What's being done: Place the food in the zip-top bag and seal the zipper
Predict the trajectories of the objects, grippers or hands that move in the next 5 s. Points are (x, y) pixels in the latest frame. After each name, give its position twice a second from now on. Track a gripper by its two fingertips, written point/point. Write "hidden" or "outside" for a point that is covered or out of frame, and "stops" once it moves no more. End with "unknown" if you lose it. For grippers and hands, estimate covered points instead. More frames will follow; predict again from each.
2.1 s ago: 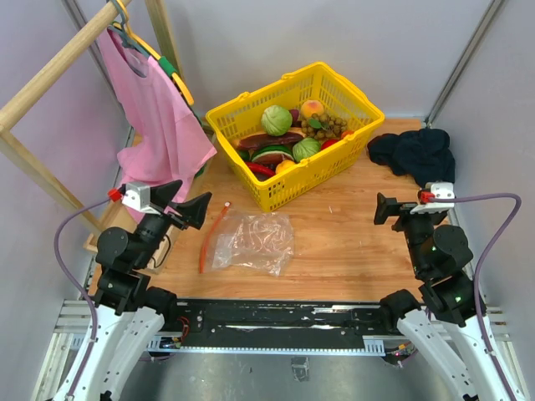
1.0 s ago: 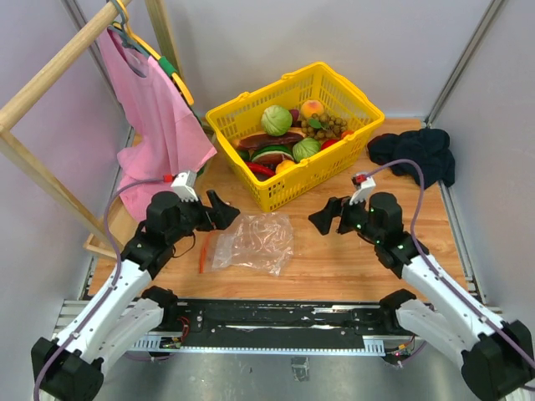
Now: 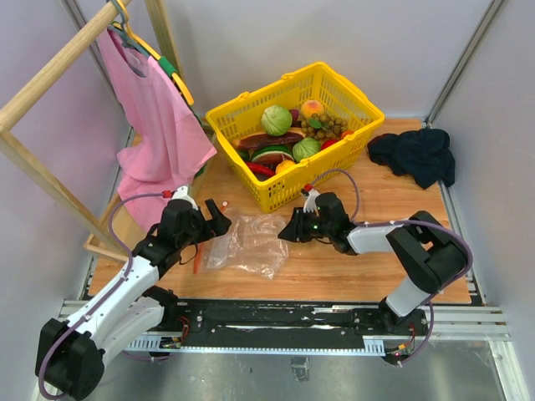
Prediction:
clear zip-top bag with orange zipper: (243, 242) (256, 241) (268, 241) (278, 244) (280, 244) (282, 242) (280, 241) (281, 234) (278, 239) (295, 235) (306, 230)
robot's left gripper: (205, 228)/(229, 221) (212, 230)/(235, 223) (219, 236)/(239, 229) (231, 241)/(246, 234) (240, 242)/(250, 236) (243, 234)/(249, 230) (245, 230)/(246, 229) (255, 219)/(255, 219) (277, 218)/(277, 218) (303, 218)/(303, 218) (314, 221)/(314, 222)
robot's right gripper: (279, 236)/(281, 236) (291, 230)/(291, 230) (304, 232)/(304, 232) (314, 235)/(314, 235) (315, 233)/(315, 233) (314, 232)/(315, 232) (314, 232)/(315, 231) (312, 225)/(322, 221) (318, 211)/(339, 202) (311, 199)/(331, 191) (310, 206)/(330, 203)

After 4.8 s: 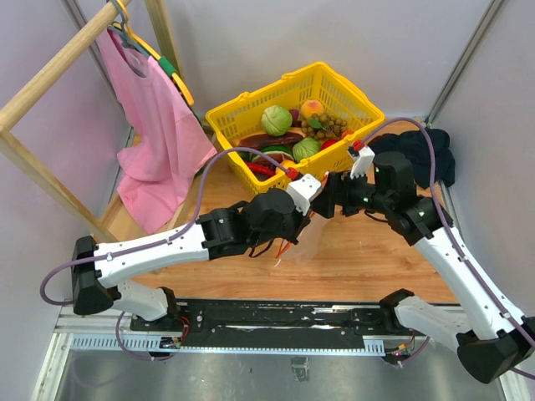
clear zip-top bag with orange zipper: (304, 230) (308, 230) (314, 225) (313, 225) (311, 230) (308, 229) (305, 226) (302, 224) (303, 223) (301, 223) (298, 223)
robot's left gripper: (310, 220)/(310, 220) (318, 223)/(319, 224) (301, 211)/(322, 226) (282, 202)/(305, 213) (284, 209)/(311, 220) (284, 204)/(311, 215) (284, 213)/(307, 222) (289, 214)/(290, 214) (287, 209)/(287, 209) (270, 214)/(270, 214) (271, 216)/(271, 216)
robot's right gripper: (309, 206)/(328, 201) (314, 207)/(328, 205) (325, 205)/(325, 205) (317, 205)/(317, 205) (307, 208)/(307, 208) (307, 207)/(307, 207) (307, 206)/(308, 206) (311, 209)/(316, 207) (318, 216)/(327, 214) (325, 215)/(325, 215) (318, 212)/(321, 211)

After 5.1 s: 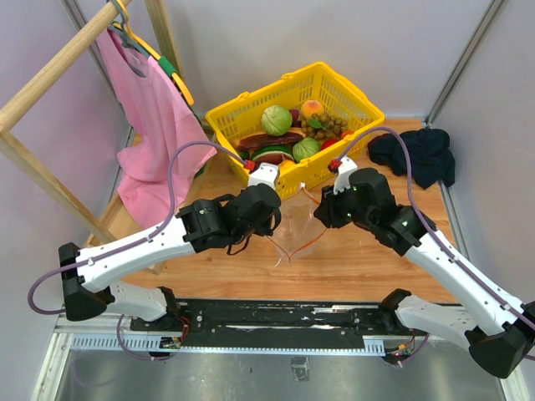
clear zip-top bag with orange zipper: (297, 223) (296, 223) (295, 222) (303, 222) (316, 221) (329, 220) (343, 219) (351, 219) stops
robot's left gripper: (270, 216)/(270, 216) (254, 218)/(254, 218) (262, 219)/(262, 219) (284, 208)/(285, 208) (298, 203)/(298, 203) (300, 212)/(303, 212) (278, 177)/(309, 185) (248, 140)/(279, 144) (267, 144)/(293, 152) (272, 167)/(295, 174) (278, 171)/(300, 176)
robot's right gripper: (315, 213)/(320, 210) (295, 215)/(298, 213) (301, 214)/(302, 213) (329, 201)/(333, 199) (345, 211)/(346, 211) (363, 204)/(363, 204) stops

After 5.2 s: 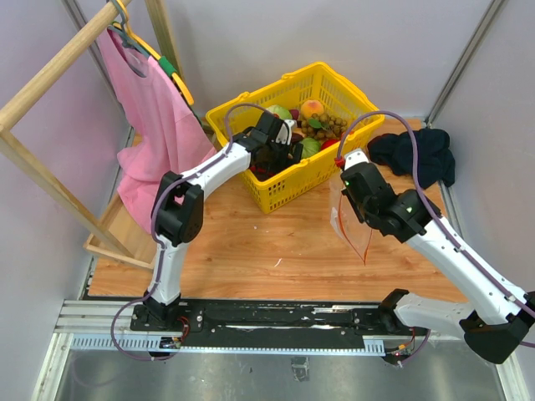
clear zip-top bag with orange zipper: (350, 218) (350, 218) (349, 217) (344, 216) (344, 217) (344, 217) (344, 217) (344, 217) (342, 217) (334, 216) (322, 215)
yellow bell pepper: hidden hidden (284, 164) (284, 170) (284, 170) (284, 170) hidden hidden (281, 162) (288, 157) (292, 182)
robot's left gripper: (279, 171)/(300, 176) (274, 169)/(294, 174) (263, 158)/(283, 162) (260, 143)/(278, 146) (266, 154)/(291, 153) (272, 168)/(298, 162) (276, 172)/(299, 167) (271, 170)/(294, 167) (267, 152)/(289, 150) (275, 152)/(297, 155) (283, 175)/(301, 183)
robot's right gripper: (366, 203)/(366, 203) (367, 204)/(367, 204) (367, 203)/(367, 203) (360, 202)/(360, 202) (358, 202)/(358, 202) (357, 203)/(357, 203) (356, 203)/(356, 203) (356, 202)/(356, 202) (352, 204)/(352, 204) (340, 203)/(340, 203) (325, 203)/(325, 203)

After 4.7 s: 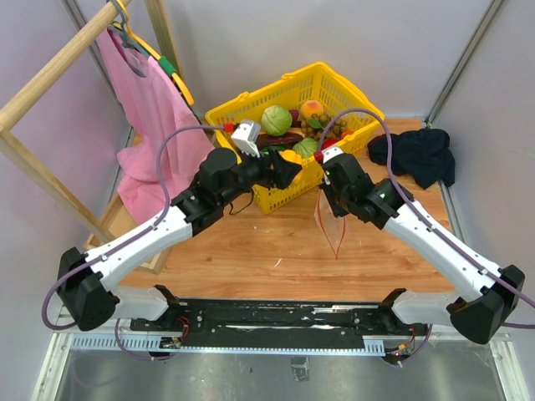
clear zip-top bag with orange zipper: (331, 216) (318, 214) (312, 214) (317, 213) (328, 213) (336, 213) (329, 212) (322, 211) (316, 212) stops
yellow bell pepper: (290, 164) (293, 191) (297, 201) (296, 209) (300, 217) (305, 224) hidden hidden hidden (311, 226) (313, 226)
robot's left gripper: (280, 159)/(300, 165) (285, 182)/(303, 190) (292, 188)/(309, 197) (290, 198)/(307, 212) (293, 195)/(313, 212) (297, 205)/(316, 223) (301, 211)/(317, 234) (305, 211)/(321, 236) (304, 205)/(324, 234) (289, 196)/(315, 218) (290, 188)/(318, 201)
robot's right gripper: (336, 203)/(336, 203) (320, 202)/(320, 202) (312, 203)/(312, 203) (310, 203)/(310, 203) (313, 204)/(313, 204) (310, 208)/(310, 208) (309, 210)/(309, 210) (305, 214)/(305, 214) (314, 209)/(314, 209) (322, 206)/(322, 206) (328, 205)/(328, 205)

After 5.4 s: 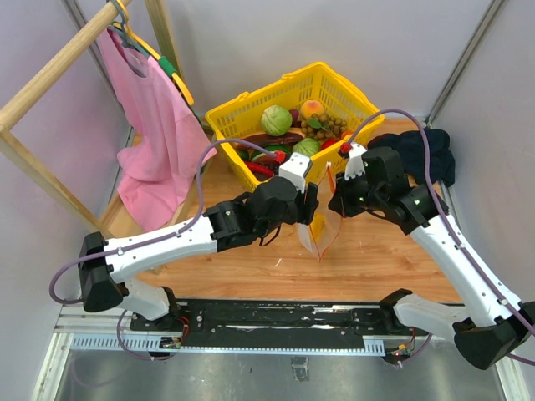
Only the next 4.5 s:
clear zip-top bag with orange zipper: (320, 216) (322, 213) (326, 212) (334, 211) (339, 211) (341, 213) stops
yellow bell pepper: (315, 226) (315, 227) (319, 228) (331, 227) (337, 227) stops
robot's left gripper: (299, 193)/(318, 201) (306, 197)/(306, 197) (304, 199)/(304, 199) (311, 198)/(311, 198) (305, 197)/(322, 204) (278, 169)/(310, 179) (257, 136)/(290, 135) (260, 161)/(289, 160) (253, 172)/(282, 172) (253, 178)/(281, 177)
robot's right gripper: (329, 205)/(329, 205) (334, 203)/(335, 203) (354, 197)/(354, 197) (367, 188)/(367, 188) (361, 192)/(361, 192) stops

